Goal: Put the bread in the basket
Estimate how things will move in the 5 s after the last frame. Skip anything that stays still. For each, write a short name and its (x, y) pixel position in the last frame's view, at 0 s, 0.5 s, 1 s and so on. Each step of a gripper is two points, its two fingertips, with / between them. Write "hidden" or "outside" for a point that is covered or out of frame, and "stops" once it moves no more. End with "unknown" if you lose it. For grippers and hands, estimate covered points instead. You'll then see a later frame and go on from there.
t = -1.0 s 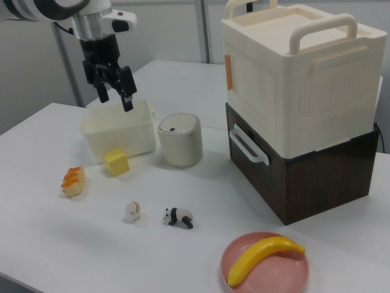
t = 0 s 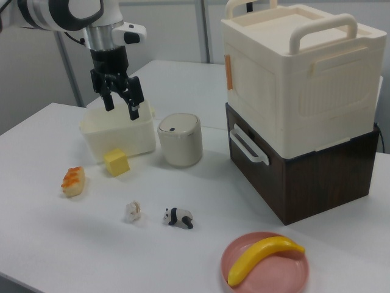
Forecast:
bread roll: (73, 181) (73, 181) (73, 181) (73, 181) (73, 181) (73, 181) (73, 181) (73, 181) (73, 181) (73, 177) (71, 156)
gripper: (135, 119)/(113, 111) (137, 122)/(122, 116) (127, 125)/(127, 125) (112, 125)/(112, 125) (101, 127)/(101, 127) (84, 129)/(83, 129) (70, 142)/(70, 142) (75, 157)/(74, 157) (86, 160)/(64, 162) (84, 179)/(59, 184) (79, 177)/(71, 179)

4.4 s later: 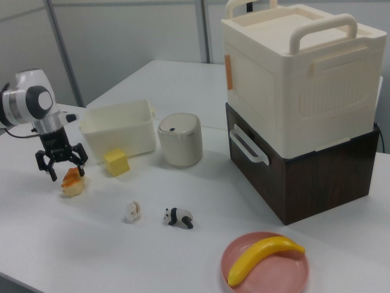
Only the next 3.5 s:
bread roll: (73, 181) (72, 160) (70, 139) (75, 131) (84, 132) (93, 134) (96, 134) (96, 134)
gripper: (82, 176)/(57, 181) (81, 183)/(70, 185) (69, 139)/(64, 139) (90, 119)/(88, 119) (108, 117)/(98, 111) (112, 113)/(96, 103) (116, 122)/(96, 116) (126, 132)/(105, 125)

